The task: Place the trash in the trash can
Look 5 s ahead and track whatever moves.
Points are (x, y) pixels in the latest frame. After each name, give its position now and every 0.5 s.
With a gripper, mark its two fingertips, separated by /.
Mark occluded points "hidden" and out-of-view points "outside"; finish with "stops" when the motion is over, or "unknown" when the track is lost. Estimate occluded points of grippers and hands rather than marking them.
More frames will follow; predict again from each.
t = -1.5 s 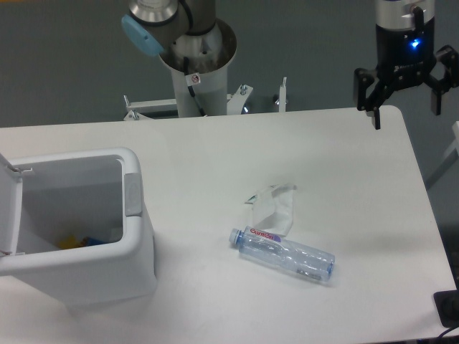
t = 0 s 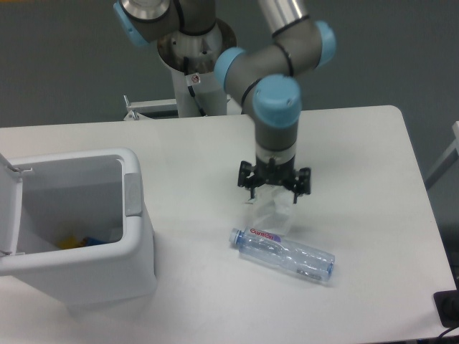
white plastic wrapper: (273, 208) (273, 208) (281, 198) (290, 182) (255, 187) (131, 196) (97, 225) (95, 232) stops
gripper: (293, 199)/(254, 194) (278, 210)/(252, 205) (267, 206)/(267, 206) (279, 168)/(279, 168) (251, 171)/(251, 171) (107, 180)/(107, 180) (95, 186)/(29, 168) (260, 190)/(214, 197) (331, 207)/(308, 235) (334, 241)/(314, 270) (330, 251)/(310, 279)

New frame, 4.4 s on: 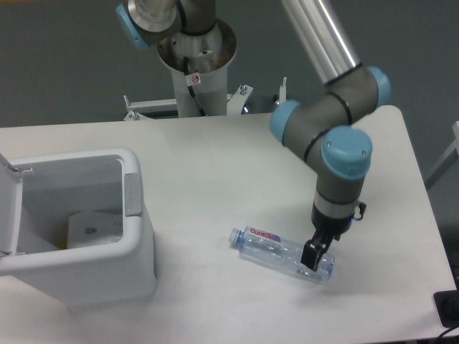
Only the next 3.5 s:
clear plastic bottle: (283, 254) (283, 254) (287, 244) (286, 241) (292, 240) (317, 236) (230, 215) (85, 201)
gripper: (334, 239)/(314, 268) (330, 251)/(310, 279) (327, 254)/(308, 279) (325, 258)/(311, 277) (328, 257)/(314, 275) (362, 257)/(347, 276) (299, 236)/(263, 246) (108, 220)/(60, 218)

